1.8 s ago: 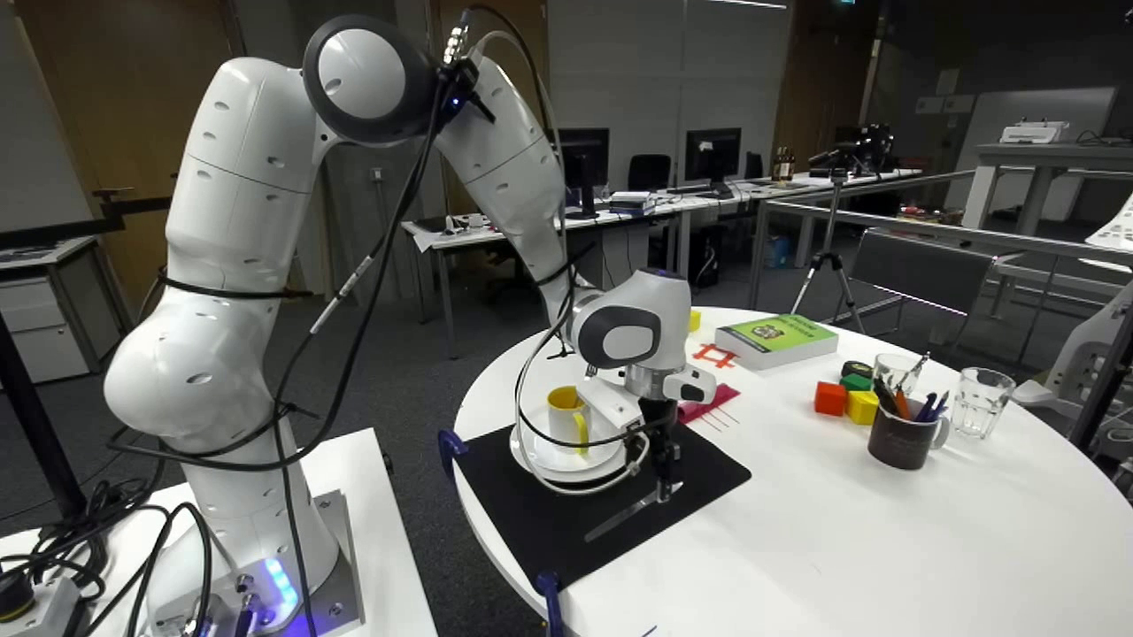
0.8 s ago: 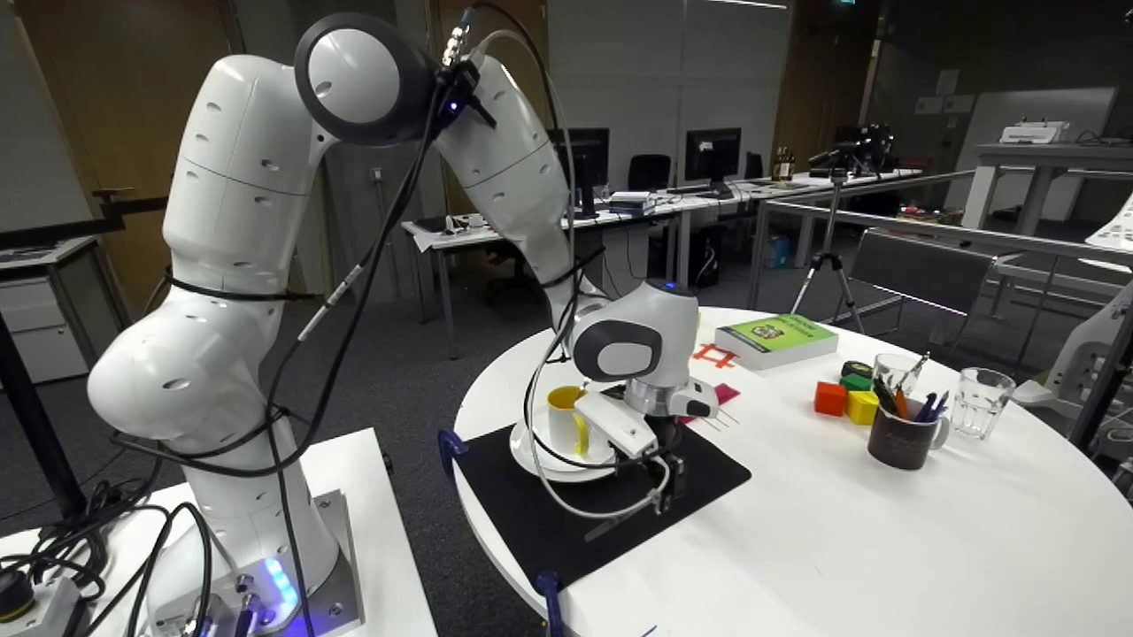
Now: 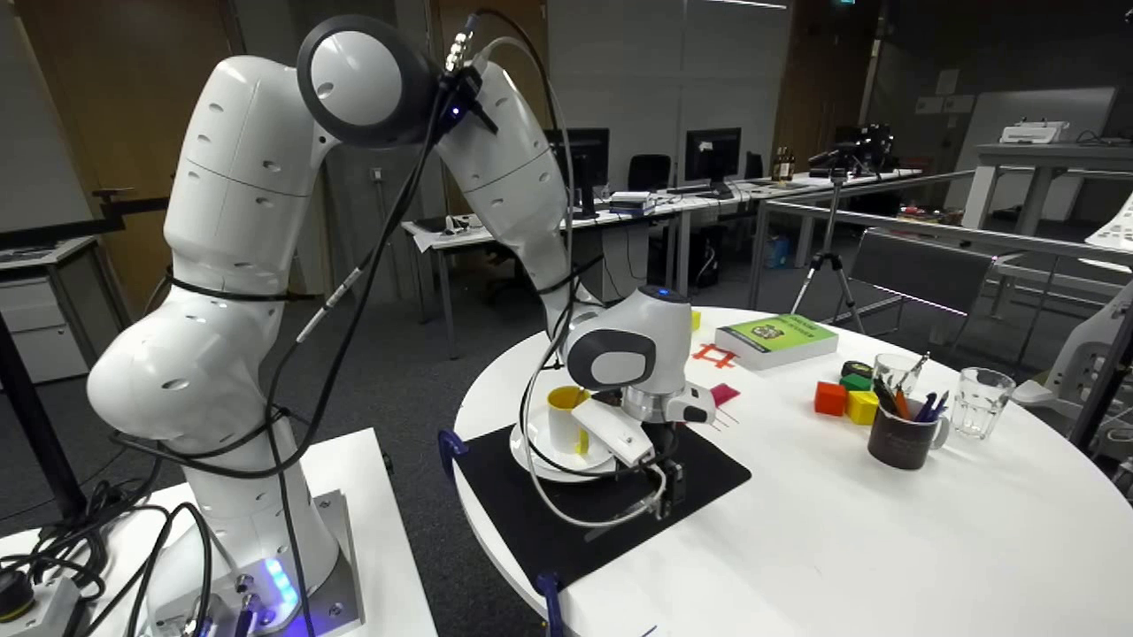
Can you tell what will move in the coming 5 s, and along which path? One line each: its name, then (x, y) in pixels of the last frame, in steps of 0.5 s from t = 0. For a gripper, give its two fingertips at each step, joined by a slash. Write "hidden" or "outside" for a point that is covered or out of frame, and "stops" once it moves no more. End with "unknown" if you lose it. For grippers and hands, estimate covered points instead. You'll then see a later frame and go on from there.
silver table knife: (634, 511) (634, 511) (637, 512) (640, 513) (643, 513) (653, 502) (676, 468) (691, 426) (689, 393) (658, 369) (613, 352)
gripper: (661, 514)/(623, 482) (656, 519)/(619, 486) (653, 528)/(618, 496) (645, 529)/(625, 510) (639, 521)/(633, 515) (646, 513)/(640, 508) (674, 474)/(667, 470) (690, 431)/(684, 427) (688, 403)/(682, 400) (661, 373)/(655, 371) (615, 352)/(609, 351)

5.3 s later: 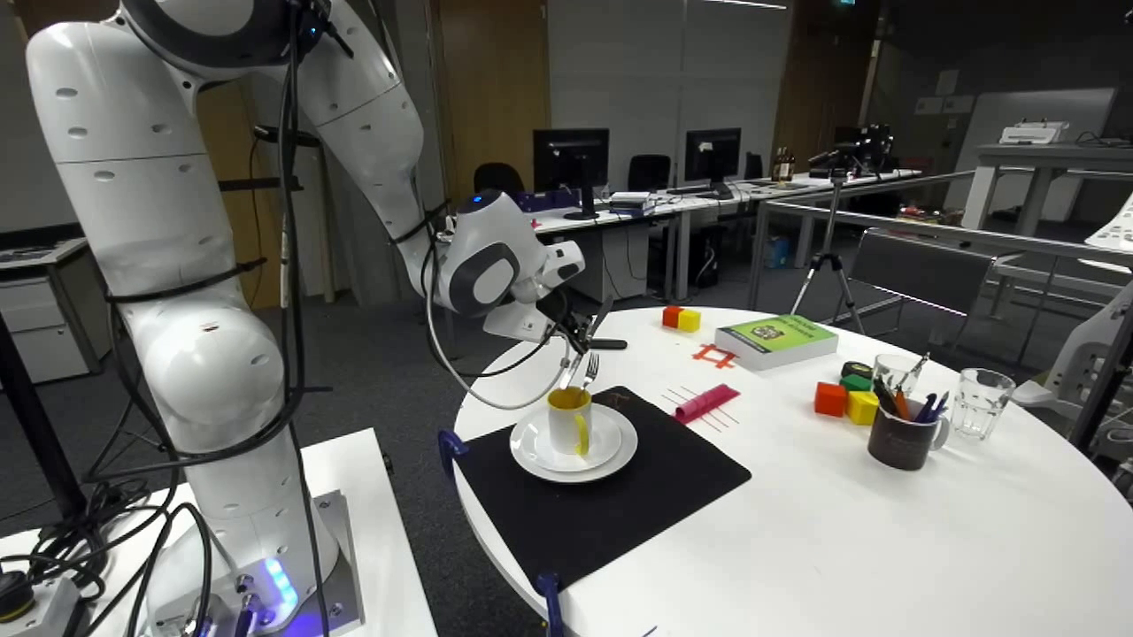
gripper: (587, 347)/(581, 346) (563, 350)/(558, 349) (570, 354)/(564, 353) (567, 354)/(561, 353) (579, 358)/(573, 357) (588, 355)/(582, 353) (593, 357)/(587, 355) (592, 354)/(586, 353) (586, 359)/(580, 358) (586, 359)/(580, 358) (586, 349)/(579, 347)

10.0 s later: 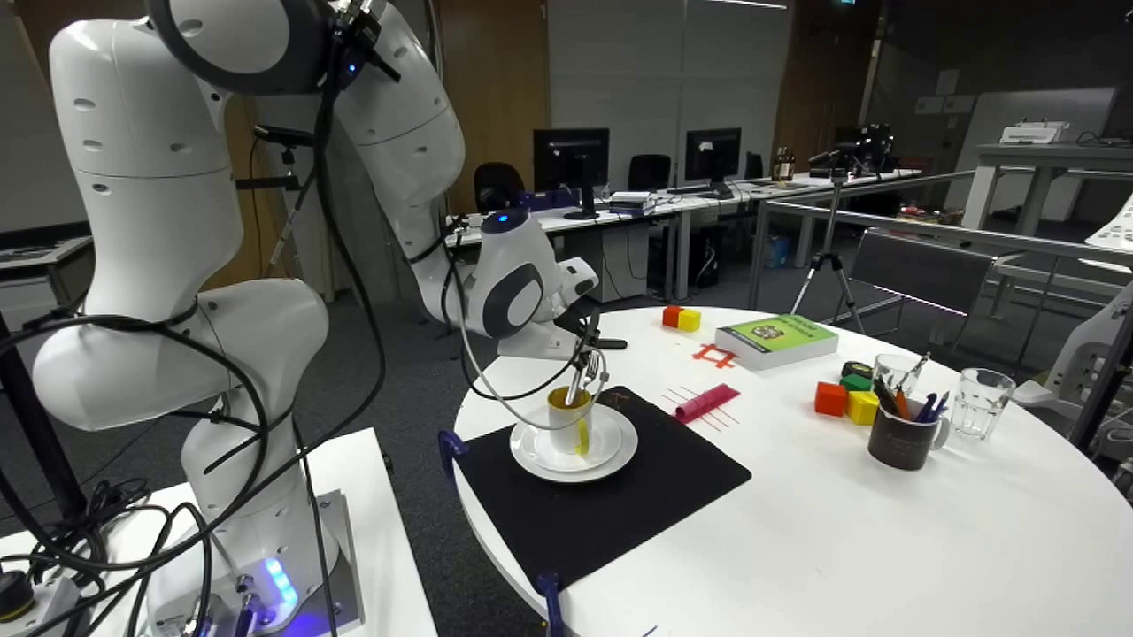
silver table knife: (581, 359) (577, 359) (573, 363) (570, 367) (568, 374) (566, 382) (564, 389) stops
gripper: (584, 363)/(577, 362) (577, 362)/(570, 362) (574, 366)/(567, 366) (573, 367)/(566, 367) (569, 369)/(562, 370) (564, 370)/(557, 370) (564, 371)/(557, 371) (561, 386)/(554, 386) (567, 391)/(550, 391) (584, 384)/(542, 383) (582, 360)/(535, 359)

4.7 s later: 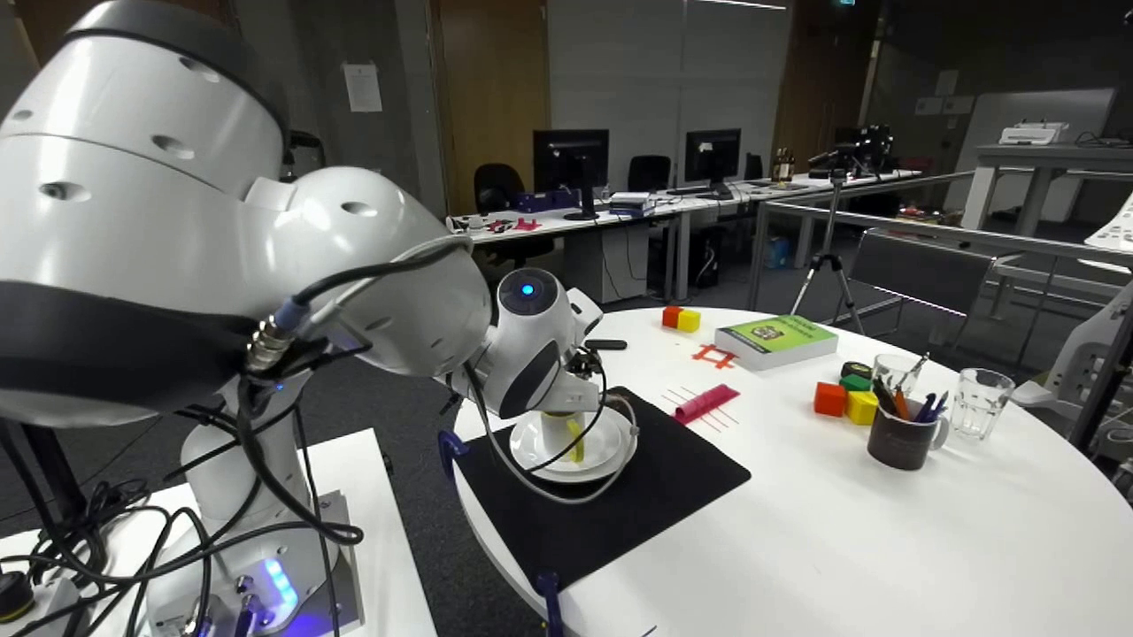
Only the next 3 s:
gripper: (585, 373)/(539, 373) (582, 349)/(536, 345) (580, 340)/(536, 330) (586, 337)/(543, 329) (597, 330)/(555, 324) stops

